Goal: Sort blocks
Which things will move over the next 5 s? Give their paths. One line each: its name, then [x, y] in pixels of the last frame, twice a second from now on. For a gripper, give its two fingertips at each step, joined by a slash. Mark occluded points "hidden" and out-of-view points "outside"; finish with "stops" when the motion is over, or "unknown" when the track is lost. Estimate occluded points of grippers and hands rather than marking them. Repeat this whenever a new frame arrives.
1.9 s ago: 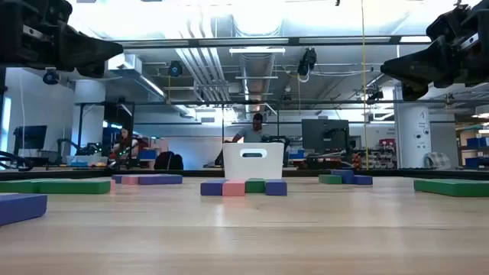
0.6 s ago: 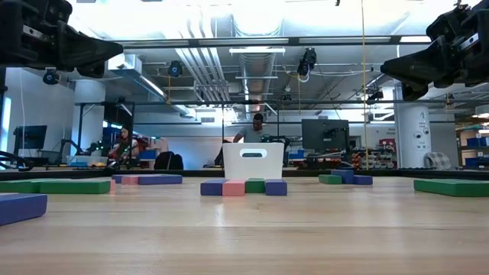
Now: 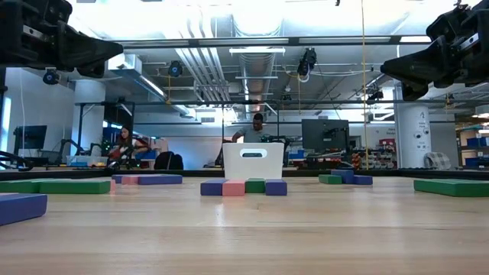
left gripper: [122, 47]/[122, 50] [119, 29]/[120, 32] [116, 10]/[118, 13] [117, 2]/[119, 5] [127, 12]/[129, 17] [141, 35]/[142, 40] [140, 82]/[138, 86] [130, 119]/[131, 121] [121, 157]/[125, 156] [121, 171]/[127, 169] [122, 173]/[129, 171]
right gripper: [380, 70]/[383, 66] [380, 65]/[383, 61] [380, 60]/[383, 56] [371, 42]/[374, 37] [344, 36]/[346, 30] [315, 45]/[317, 41] [306, 64]/[308, 61] [307, 62]/[310, 59] [309, 61]/[311, 58] [310, 65]/[312, 63] [311, 66]/[313, 64]

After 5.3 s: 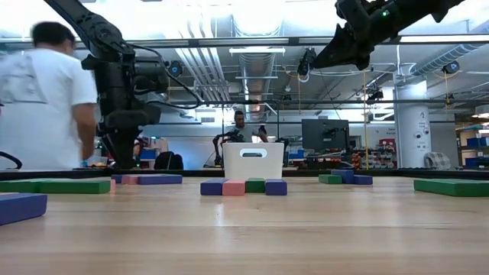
purple block: [128, 179] [128, 179] [127, 178] [126, 178] [147, 167] [182, 148] [217, 130] hidden hidden hidden hidden
left gripper: [122, 173]/[130, 170] [122, 178]/[129, 175] [121, 180]/[127, 177] [120, 181]/[125, 179] [140, 171]/[145, 169] [175, 152]/[180, 150] [211, 134]/[215, 132] [229, 125]/[233, 123] [235, 123]/[240, 120] [242, 121]/[248, 118] [237, 92]/[240, 92]
right gripper: [311, 66]/[313, 64] [313, 67]/[315, 65] [313, 68]/[315, 65] [313, 68]/[315, 66] [314, 69]/[317, 68] [317, 70]/[320, 71] [320, 72]/[323, 75] stops

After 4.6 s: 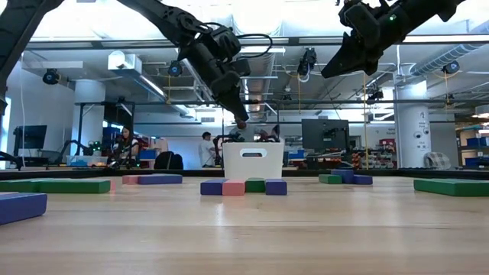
left gripper: [242, 121]/[248, 118] [236, 85]/[238, 86] [224, 45]/[223, 51] [190, 4]/[191, 14] [167, 6]/[168, 16] [152, 14]/[154, 24] [140, 27]/[142, 33] stops
right gripper: [321, 73]/[324, 76] [320, 73]/[324, 76] [320, 71]/[323, 75] [312, 64]/[315, 68] [283, 54]/[286, 58] [252, 74]/[256, 78] [250, 107]/[254, 111] [255, 142]/[260, 146] [248, 156]/[254, 159] [244, 154]/[249, 157] [248, 156]/[254, 159]

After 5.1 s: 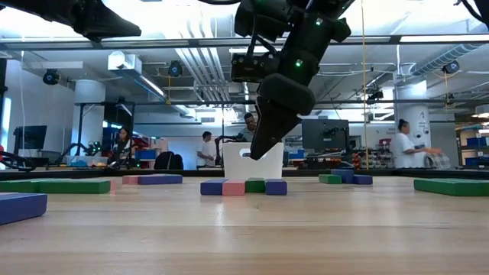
purple block: [276, 187] [276, 187] [276, 187] [276, 187] [276, 187] [276, 187] [276, 187] [277, 187] [284, 187] [291, 187] [293, 186]
right gripper: [250, 157]/[255, 160] [244, 154]/[250, 157] [245, 159]/[251, 162] [244, 161]/[249, 165] [246, 171]/[251, 175] [246, 176]/[252, 181] [244, 172]/[250, 176] [243, 170]/[248, 174] [245, 178]/[250, 183] [248, 186]/[251, 191] [250, 187]/[254, 193]

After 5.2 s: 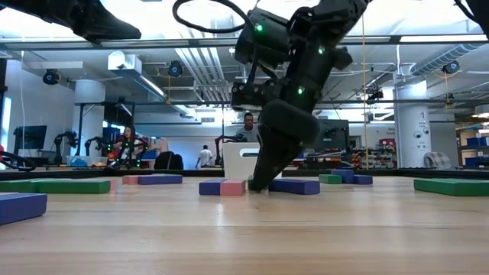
green block: [257, 183] [305, 104] [447, 55] hidden hidden hidden hidden hidden hidden hidden hidden
left gripper: [138, 31]/[141, 37] [139, 31]/[141, 38] [144, 24]/[146, 31] [150, 7]/[150, 18] [156, 8]/[155, 21] [157, 10]/[157, 23] [160, 13]/[160, 26] [163, 18]/[162, 29] [167, 22]/[165, 33] stops
right gripper: [251, 186]/[256, 192] [295, 102]/[316, 106] [434, 54]/[459, 51] outside outside outside outside outside outside outside outside

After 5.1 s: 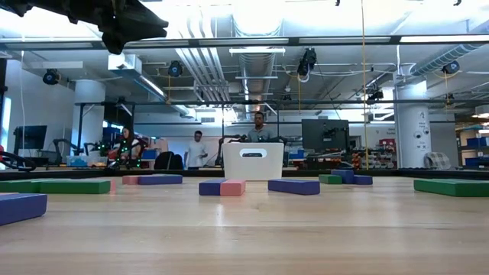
left gripper: [168, 24]/[167, 34] [169, 25]/[167, 36] [171, 29]/[169, 39] [172, 31]/[170, 41] [172, 32]/[170, 42] [173, 36]/[171, 47] [178, 53]/[175, 63] [186, 47]/[183, 56] [180, 11]/[178, 26] [158, 27]/[151, 50] [145, 69]/[124, 102]
right gripper: outside outside outside outside outside [375, 28]/[379, 45] [344, 79]/[358, 83] [330, 72]/[347, 79] [316, 45]/[346, 63] [325, 43]/[359, 61] [337, 67]/[363, 75]

